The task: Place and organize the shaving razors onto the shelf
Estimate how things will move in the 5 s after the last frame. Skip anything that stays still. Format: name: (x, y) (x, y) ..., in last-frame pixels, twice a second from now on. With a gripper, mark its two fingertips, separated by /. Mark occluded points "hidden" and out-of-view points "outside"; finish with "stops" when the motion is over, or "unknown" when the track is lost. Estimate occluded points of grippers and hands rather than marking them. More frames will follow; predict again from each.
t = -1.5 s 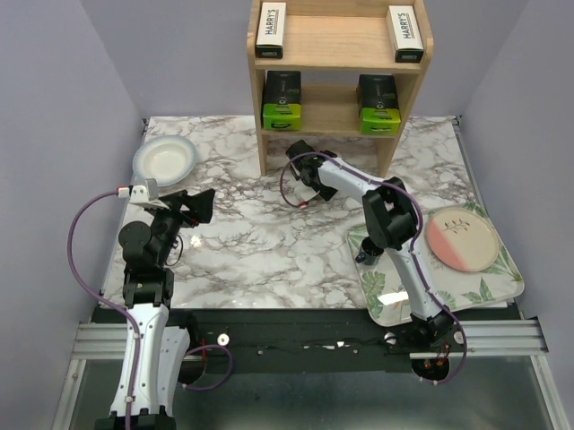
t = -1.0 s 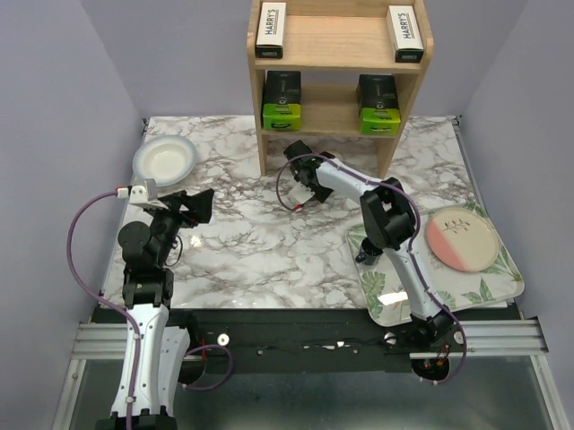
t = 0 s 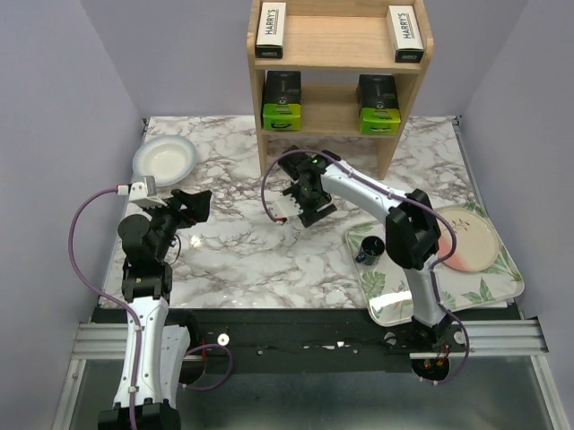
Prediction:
white Harry's razor box: hidden hidden hidden (277, 247) (274, 245) (274, 245) (278, 245) (288, 238) (298, 217) (304, 222) (308, 228)
robot's left gripper: (184, 194)/(209, 190) (184, 192)/(209, 188) (183, 192)/(207, 188) (186, 206)/(210, 199) (177, 195)/(201, 185) (181, 205)/(204, 193) (184, 208)/(205, 194) (211, 198)/(229, 191) (252, 191)/(266, 207) (256, 197)/(254, 231) (271, 216)/(261, 241)
robot's right gripper: (324, 213)/(311, 194) (333, 199)/(323, 180) (312, 240)/(296, 225) (300, 243)/(300, 216) (266, 232)/(286, 213) (250, 235)/(272, 219) (263, 233)/(283, 220) (267, 224)/(280, 215) (280, 209)/(280, 209) (288, 217)/(285, 215) (292, 226)/(288, 218)

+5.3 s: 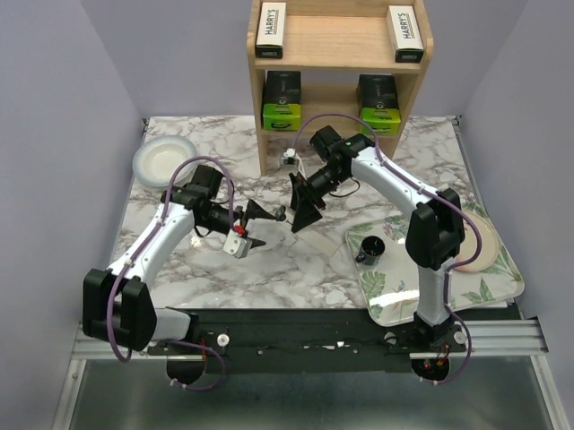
white Harry's razor box: (308, 231) (306, 225) (303, 233) (300, 239) (300, 242) (300, 244) (337, 143) (325, 53) (319, 56) (326, 56) (328, 56)
robot's left gripper: (277, 219)/(268, 243) (281, 207)/(275, 230) (270, 199)/(265, 223) (284, 215)/(275, 237) (285, 227)/(280, 236) (286, 232)/(281, 242) (315, 134)/(320, 146) (291, 67)/(298, 60) (299, 74)/(304, 60) (305, 80)/(317, 47) (320, 79)/(332, 47)
robot's right gripper: (291, 230)/(288, 221) (292, 223)/(289, 212) (290, 232)/(287, 221) (286, 239)/(281, 227) (285, 242)/(280, 229) (319, 196)/(317, 176) (385, 161)/(399, 141) (385, 156)/(402, 138) (383, 146)/(400, 129) (377, 142)/(392, 128) (372, 136)/(386, 122)

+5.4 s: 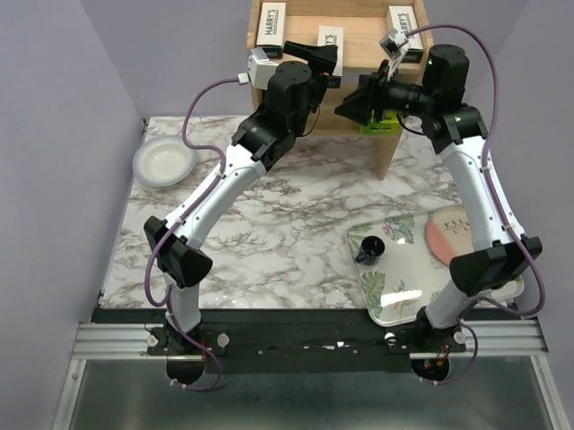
white Harry's razor box: (330, 56) (328, 50) (330, 37) (330, 37) (330, 37) (330, 37) (332, 35) stops
robot's left gripper: (319, 80)/(331, 48) (316, 86)/(329, 54) (295, 107)/(311, 78) (310, 89)/(312, 89) (316, 73)/(316, 73) (308, 59)/(308, 59) (315, 54)/(315, 54) (323, 52)/(323, 52) (331, 56)/(331, 56) (311, 44)/(311, 44) (319, 52)/(319, 52)
robot's right gripper: (335, 110)/(343, 101) (313, 87)/(321, 80) (313, 73)/(324, 66) (337, 81)/(344, 74) (358, 59)/(358, 59) (359, 49)/(359, 49) (349, 52)/(349, 52) (346, 54)/(346, 54) (350, 55)/(350, 55) stops

